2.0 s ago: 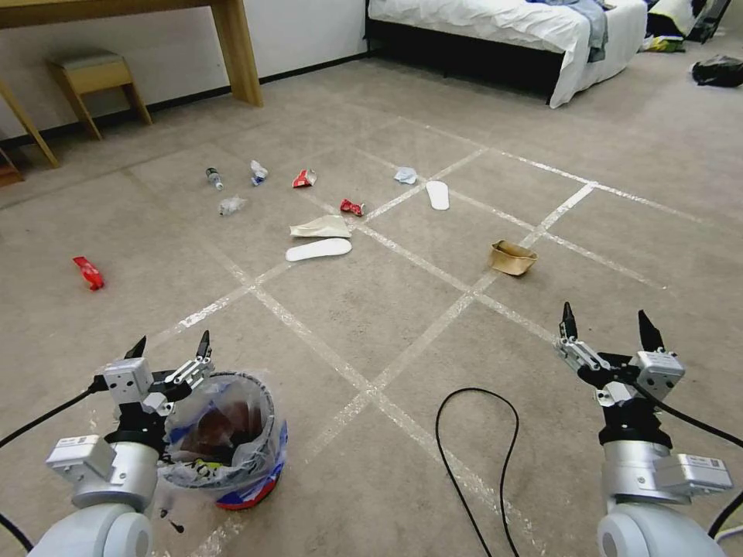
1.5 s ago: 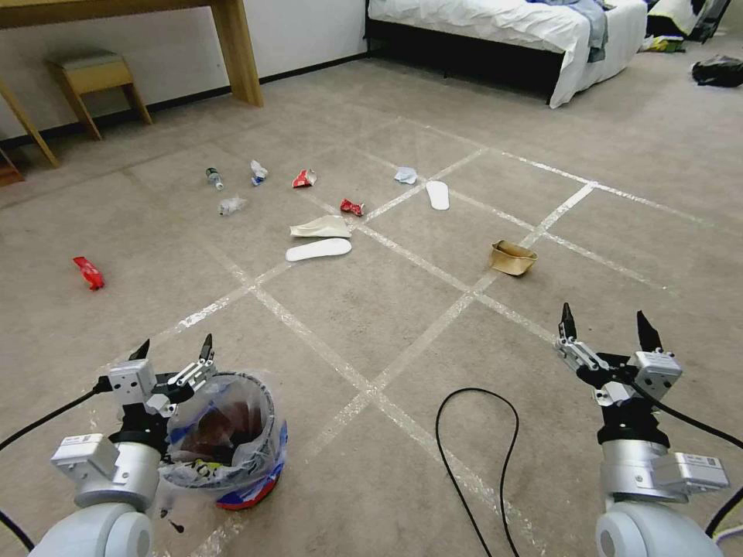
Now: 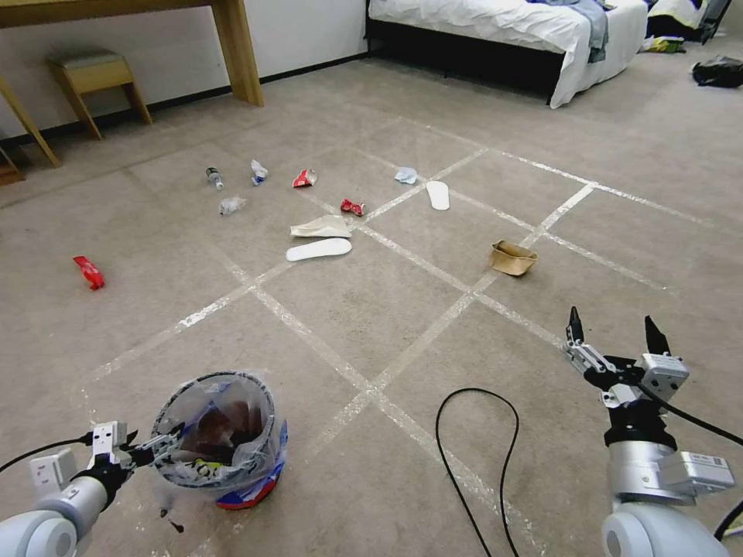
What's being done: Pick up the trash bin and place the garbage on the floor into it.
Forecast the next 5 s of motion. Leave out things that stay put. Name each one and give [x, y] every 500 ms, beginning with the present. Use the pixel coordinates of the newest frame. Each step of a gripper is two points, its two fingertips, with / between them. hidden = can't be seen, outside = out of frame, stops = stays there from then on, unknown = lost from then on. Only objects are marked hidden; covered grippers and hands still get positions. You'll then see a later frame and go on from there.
trash bin with plastic liner: [223, 440] [221, 441] [221, 441] [218, 443] [209, 443] [174, 414] [172, 425] [165, 425] stops
white slipper: [319, 249] [319, 249] [319, 249] [319, 249] [319, 249] [319, 249] [319, 250] [319, 254] [318, 263] [318, 268] [319, 271]
robot's left gripper: [136, 435]/[184, 426] [149, 437]/[195, 427] [165, 436]/[193, 430] [179, 439]/[181, 438] [163, 425]/[164, 424] [121, 406]/[122, 406] [118, 419]/[119, 419] [112, 422]/[112, 422] stops

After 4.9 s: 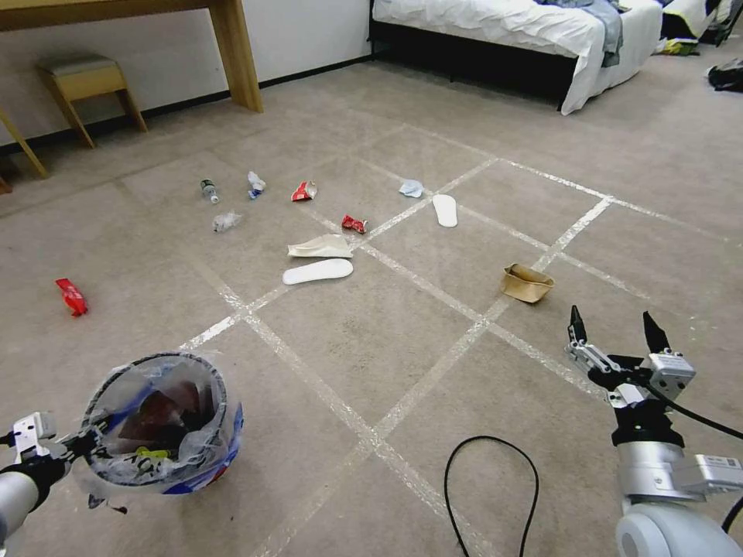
white slipper: [318, 272] [321, 271] [324, 271] [327, 270] [343, 270] [350, 269] [352, 270] [354, 276] [353, 283] [354, 293] [353, 298]

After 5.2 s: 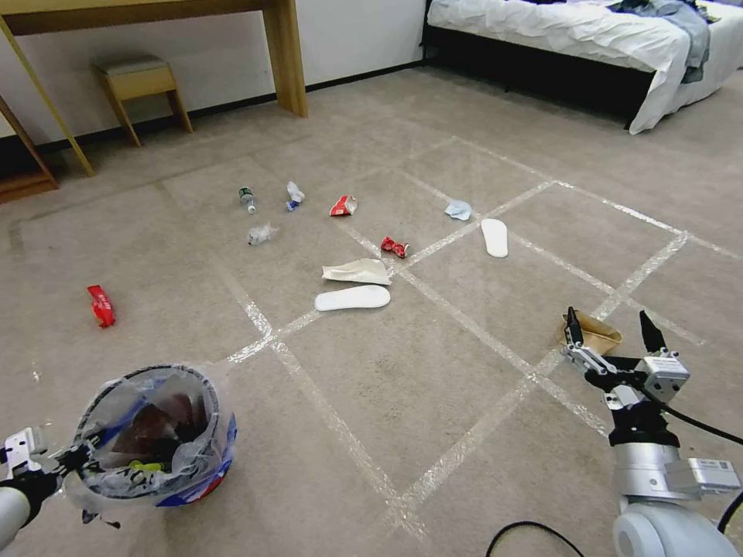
white slipper: [353, 298] [353, 298] [353, 298] [353, 298] [353, 298] [356, 298] [362, 298] [370, 298] [377, 298] [383, 298] [388, 301]
robot's right gripper: [645, 316]/[573, 310] [641, 315]/[570, 311] [639, 316]/[569, 311] [635, 316]/[566, 311] [632, 315]/[564, 311] stops

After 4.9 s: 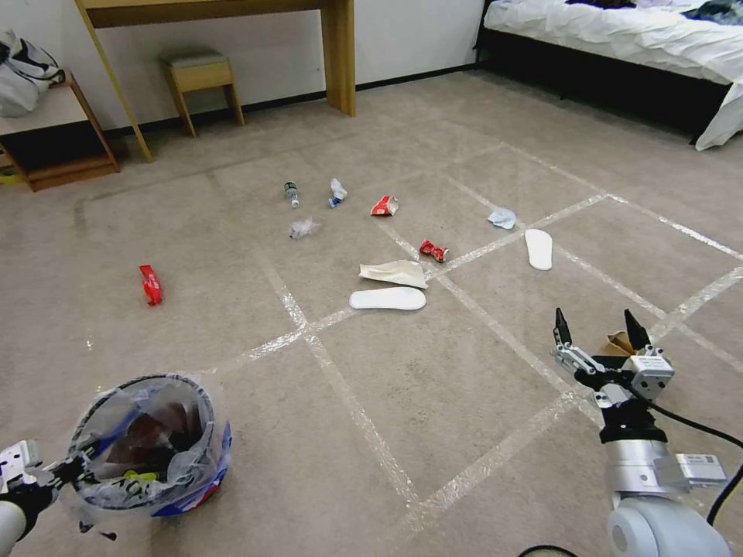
white slipper: [388, 299] [391, 309] [392, 327] [392, 342] [394, 356] [396, 371] [396, 383] [397, 399] [398, 409] stops
robot's right gripper: [631, 315]/[562, 311] [629, 315]/[560, 312] [628, 316]/[560, 313] [627, 315]/[559, 313] [625, 315]/[558, 312] [625, 315]/[558, 312] [626, 316]/[559, 313] [627, 317]/[559, 314] [626, 316]/[558, 313] [610, 317]/[544, 316] [612, 316]/[547, 315]

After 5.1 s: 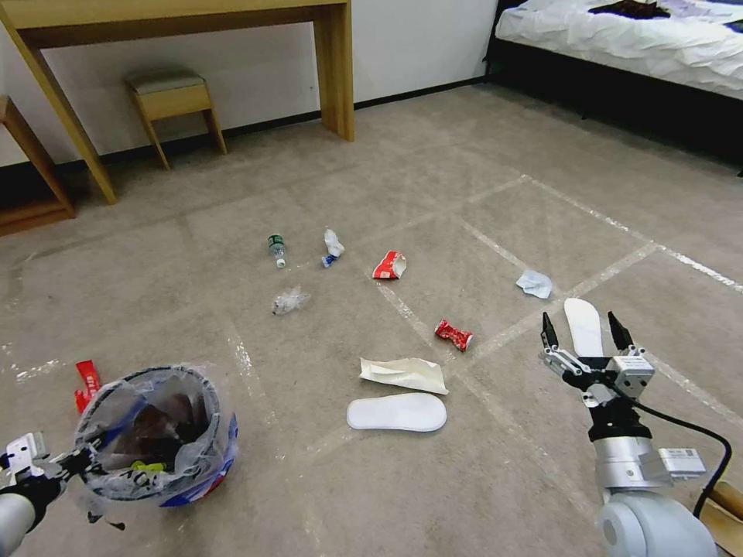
trash bin with plastic liner: [157, 436] [157, 435] [157, 436] [156, 439] [156, 440] [153, 446] [151, 456] [150, 462] stops
white slipper: [397, 412] [398, 415] [399, 419] [399, 429] [399, 437] stops
robot's left gripper: [103, 435]/[104, 435] [102, 435]/[103, 434] [103, 436]/[103, 435] [103, 438]/[103, 437] [102, 438]/[102, 438] [100, 446]/[100, 446] [99, 460]/[100, 460] [100, 467]/[101, 467] stops
robot's right gripper: [613, 316]/[548, 315] [612, 316]/[547, 316] [609, 316]/[545, 316] [604, 316]/[541, 317] [595, 315]/[533, 316] [532, 386]/[490, 370] [497, 451]/[455, 436] [474, 493]/[434, 472] [451, 490]/[414, 466] [441, 483]/[407, 457] [433, 477]/[401, 452]

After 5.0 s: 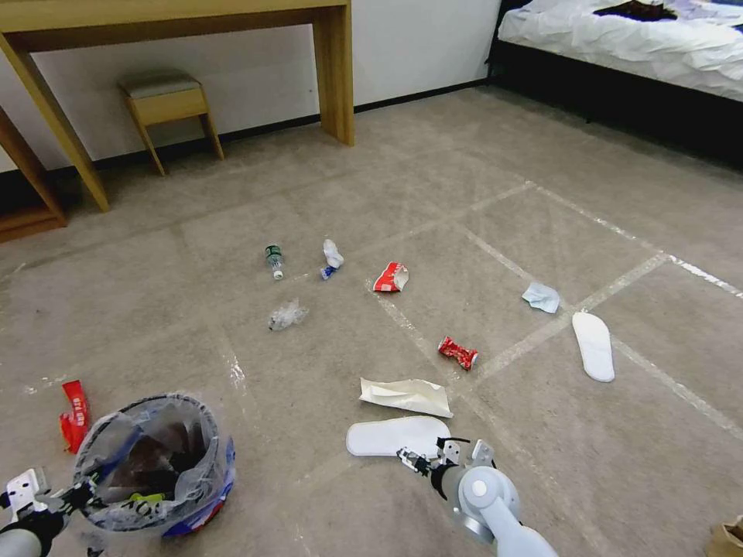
trash bin with plastic liner: [154, 465] [154, 464] [155, 463] [156, 463] [156, 463] [157, 464] [158, 465] [159, 463] [159, 462] [178, 435] [197, 409]
white slipper: [399, 437] [399, 437] [399, 437] [399, 437] [398, 436] [396, 432] [398, 427] [408, 420] [417, 413] [435, 351] [453, 288]
robot's left gripper: [100, 470]/[100, 469] [99, 469]/[99, 468] [99, 467]/[100, 467] [101, 468]/[101, 467] [102, 468]/[103, 467] [102, 471]/[103, 470] [101, 472]/[102, 471] [99, 471]/[100, 471] [104, 464]/[105, 464] [114, 437]/[114, 437] [142, 394]/[142, 393]
robot's right gripper: [433, 477]/[401, 452] [427, 472]/[395, 448] [424, 469]/[393, 446] [420, 459]/[390, 437] [415, 456]/[385, 434] [409, 448]/[383, 428] [396, 443]/[385, 435] [389, 438]/[389, 438] [407, 427]/[407, 427] [427, 384]/[426, 384] [450, 319]/[450, 319]

